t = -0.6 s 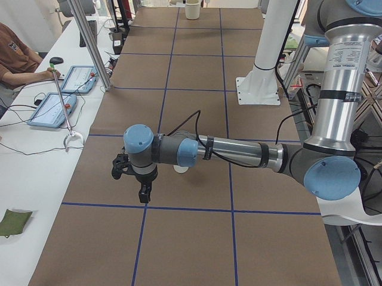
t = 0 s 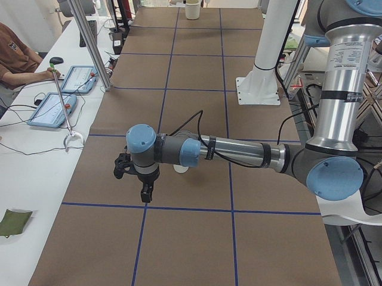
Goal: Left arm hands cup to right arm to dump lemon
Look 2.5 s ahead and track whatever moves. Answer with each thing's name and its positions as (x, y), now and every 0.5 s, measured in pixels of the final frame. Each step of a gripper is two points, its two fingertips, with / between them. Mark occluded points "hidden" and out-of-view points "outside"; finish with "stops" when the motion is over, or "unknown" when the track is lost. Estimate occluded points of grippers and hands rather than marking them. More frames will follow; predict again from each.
black robot gripper: (146, 202)/(148, 196) (144, 200)/(146, 194) (141, 197)/(144, 191) (140, 195)/(143, 189) (140, 193)/(143, 187) (140, 192)/(143, 186)

